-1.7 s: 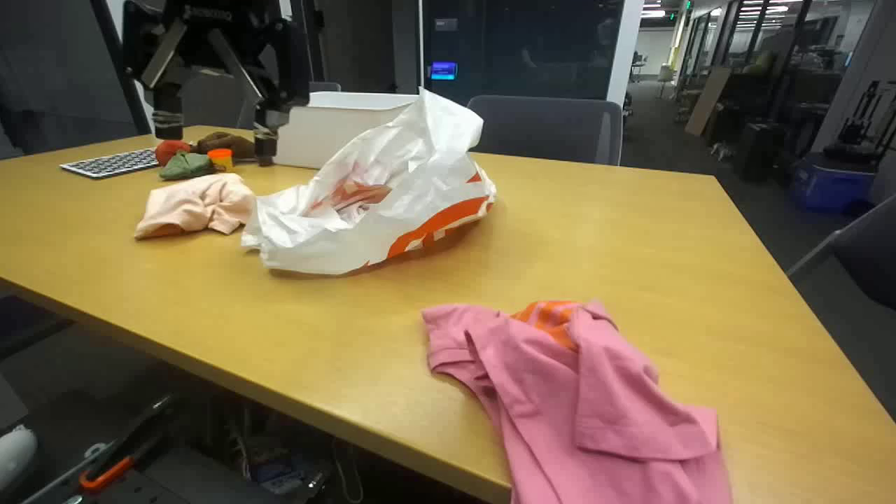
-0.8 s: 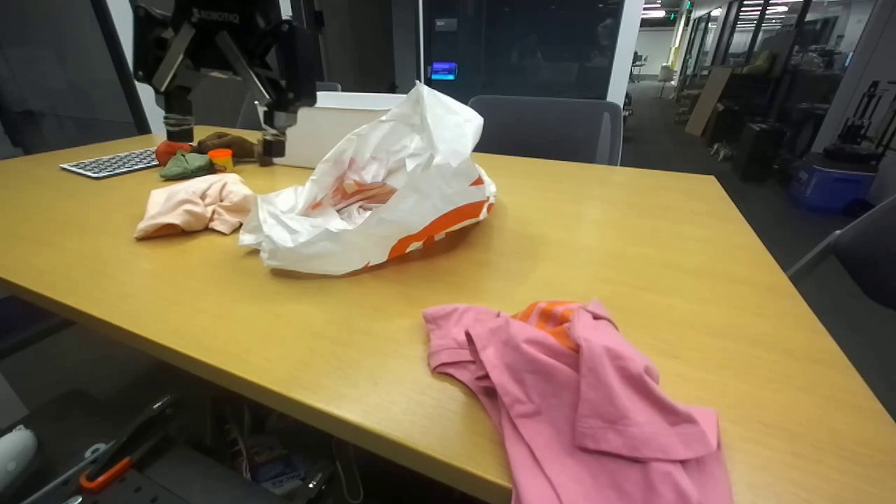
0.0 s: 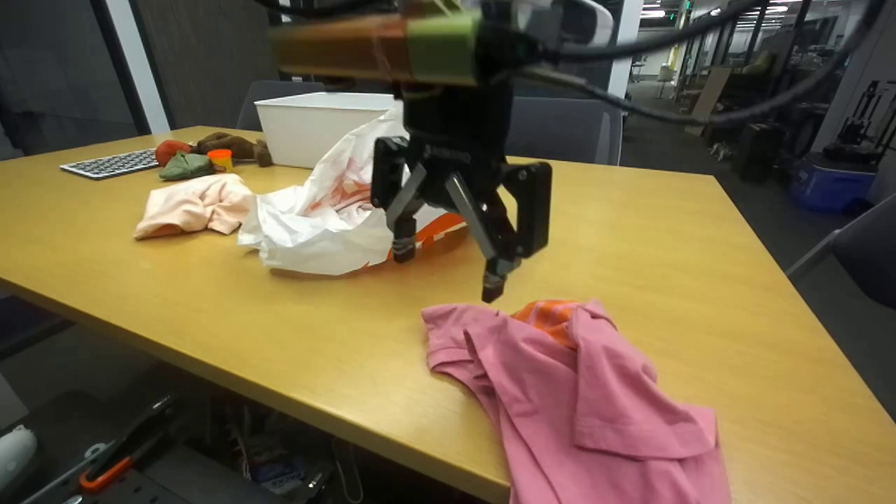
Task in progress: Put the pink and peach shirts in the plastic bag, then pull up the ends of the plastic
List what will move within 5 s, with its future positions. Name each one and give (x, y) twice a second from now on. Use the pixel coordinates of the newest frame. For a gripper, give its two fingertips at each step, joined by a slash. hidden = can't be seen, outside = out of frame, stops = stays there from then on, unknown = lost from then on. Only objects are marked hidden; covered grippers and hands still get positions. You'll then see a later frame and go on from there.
pink shirt: (581, 403) (584, 406) (585, 330) (587, 249) (588, 168) (475, 30) (319, 3) (329, 54) (333, 128) (349, 201) (360, 213)
gripper: (487, 296)/(405, 261) (535, 364)/(480, 335) (526, 345)/(516, 340) (548, 297)/(543, 295) (587, 86)/(581, 87) outside outside outside (316, 53)/(313, 55) (348, 153)/(344, 155) (363, 146)/(360, 148)

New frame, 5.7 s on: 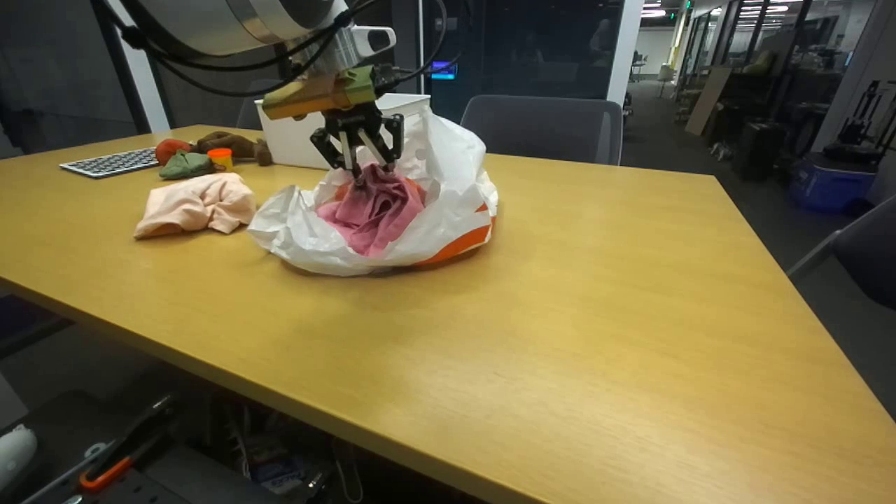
peach shirt: (197, 206) (197, 206) (197, 206) (197, 206) (197, 206) (197, 206) (202, 205) (211, 202) (217, 194) (226, 147) (261, 95)
gripper: (391, 183)/(364, 187) (343, 119)/(280, 121) (223, 105)/(140, 107) (182, 117)/(95, 122) (199, 128)/(126, 136) (191, 165)/(123, 170) (217, 190)/(160, 199) (235, 196)/(205, 203) (230, 192)/(223, 194) (234, 102)/(226, 103) (248, 5)/(239, 8)

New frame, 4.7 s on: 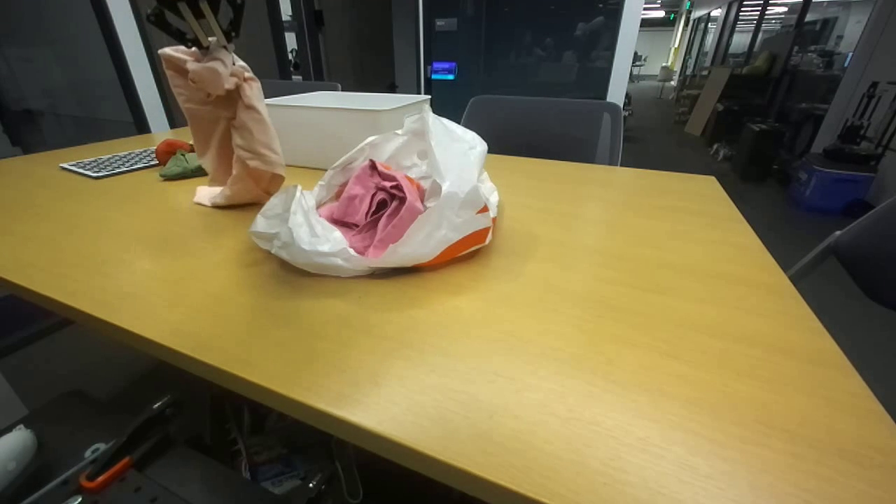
pink shirt: (372, 207) (372, 207) (372, 207) (372, 207) (372, 211) (372, 213) (372, 215) (371, 218) (370, 220) (364, 219) (354, 216)
peach shirt: (230, 127) (277, 79) (321, 53) (357, 80) (317, 126) (320, 158) (331, 179) (338, 191) (344, 203) (344, 207) (338, 200)
white and orange plastic bag: (385, 204) (385, 204) (385, 204) (385, 204) (385, 204) (385, 204) (384, 205) (383, 205) (382, 206) (375, 202) (366, 196)
gripper: (233, 68)/(226, 70) outside outside outside outside (299, 92)/(290, 95) (315, 93)/(308, 97) (399, 149)/(392, 153) (405, 190)/(398, 193) (409, 201)/(396, 205) (391, 158)/(350, 165)

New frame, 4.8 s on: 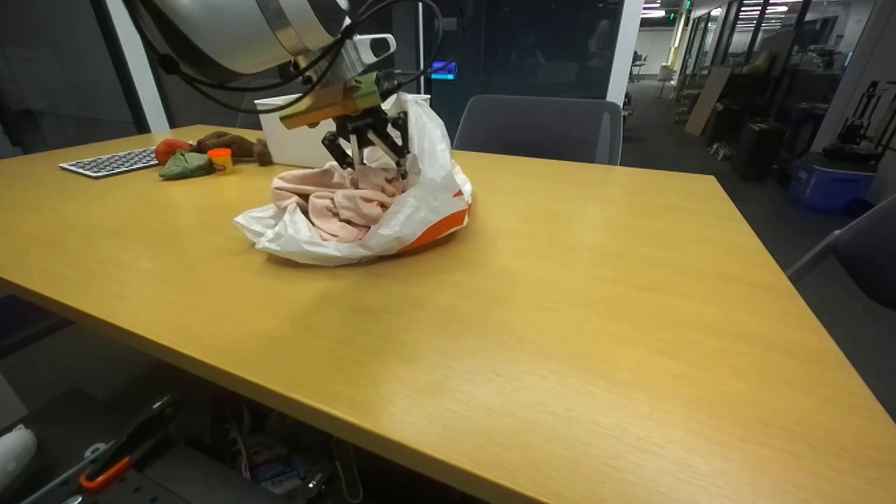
peach shirt: (337, 200) (339, 199) (341, 197) (342, 196) (342, 196) (343, 198) (345, 200) (343, 200) (338, 198) (328, 186) (317, 178)
white and orange plastic bag: (365, 196) (366, 197) (366, 198) (367, 199) (367, 199) (367, 199) (367, 199) (365, 199) (361, 196) (354, 184) (341, 175)
gripper: (404, 178)/(374, 185) (358, 144)/(305, 147) (276, 182)/(207, 180) (265, 191)/(198, 198) (292, 217)/(229, 223) (352, 227)/(293, 234) (353, 218)/(295, 221) (333, 234)/(278, 233) (298, 241)/(277, 240) (272, 186)/(261, 185) (243, 85)/(232, 86)

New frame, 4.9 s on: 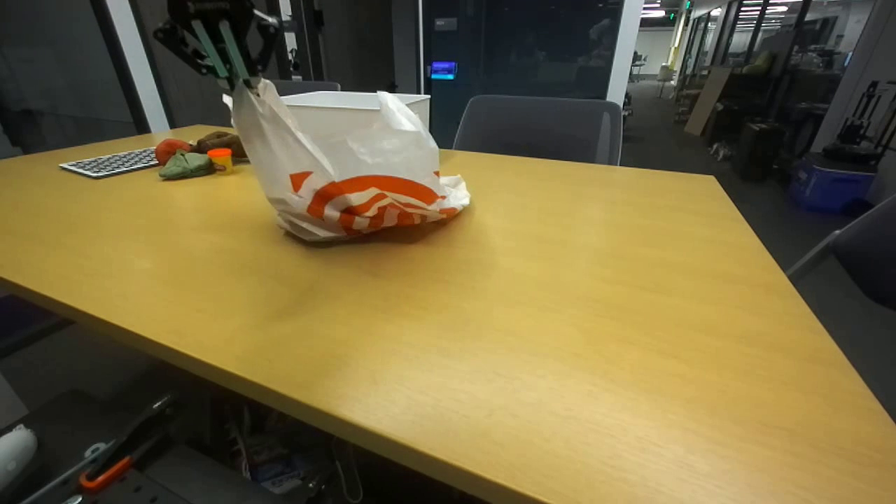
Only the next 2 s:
peach shirt: (322, 175) (302, 185) (288, 192) stops
white and orange plastic bag: (346, 172) (327, 184) (314, 192) stops
gripper: (255, 102)/(245, 103) (193, 127)/(182, 127) (211, 164)/(200, 164) (220, 150)/(179, 147) (202, 89)/(109, 75)

